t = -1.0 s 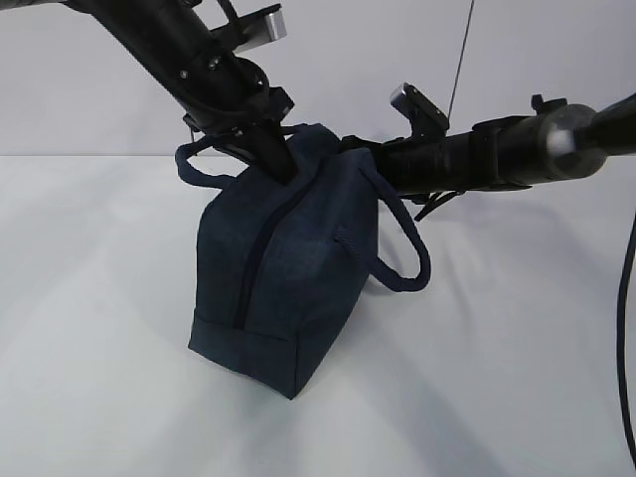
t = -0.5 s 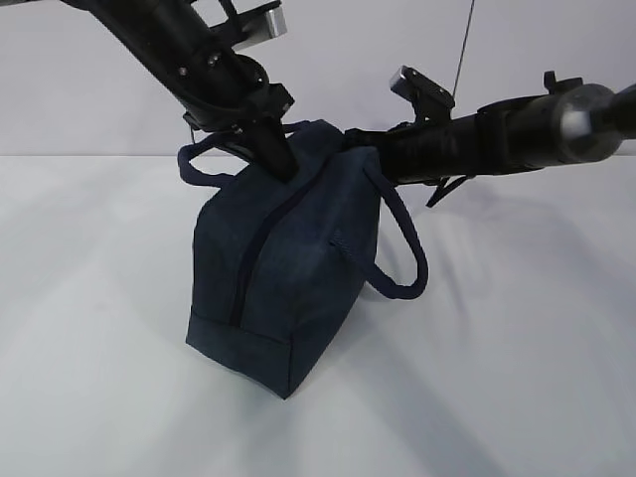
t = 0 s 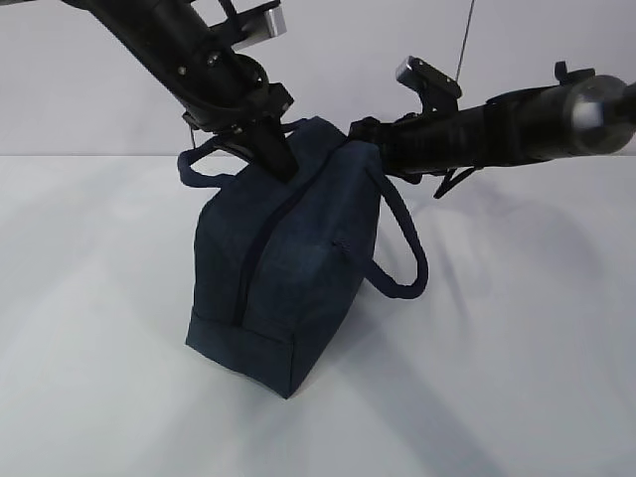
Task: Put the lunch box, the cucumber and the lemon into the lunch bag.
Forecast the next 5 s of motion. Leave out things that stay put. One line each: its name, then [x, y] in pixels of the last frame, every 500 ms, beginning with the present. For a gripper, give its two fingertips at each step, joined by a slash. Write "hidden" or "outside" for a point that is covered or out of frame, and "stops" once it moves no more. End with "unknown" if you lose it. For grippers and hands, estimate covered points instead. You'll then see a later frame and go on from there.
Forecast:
dark blue lunch bag: [287, 255] [284, 255] [270, 255] stops
robot's left gripper: [292, 178]/[292, 178] [287, 179]/[287, 179] [256, 183]/[256, 183] [250, 182]/[253, 182] [218, 156]/[242, 158] [182, 115]/[209, 118] [75, 106]/[106, 111] outside outside stops
robot's right gripper: [339, 154]/[369, 165] [346, 95]/[378, 102] [372, 77]/[403, 65] [462, 133]/[499, 117] [522, 145]/[569, 130] [558, 116]/[612, 104] outside outside stops

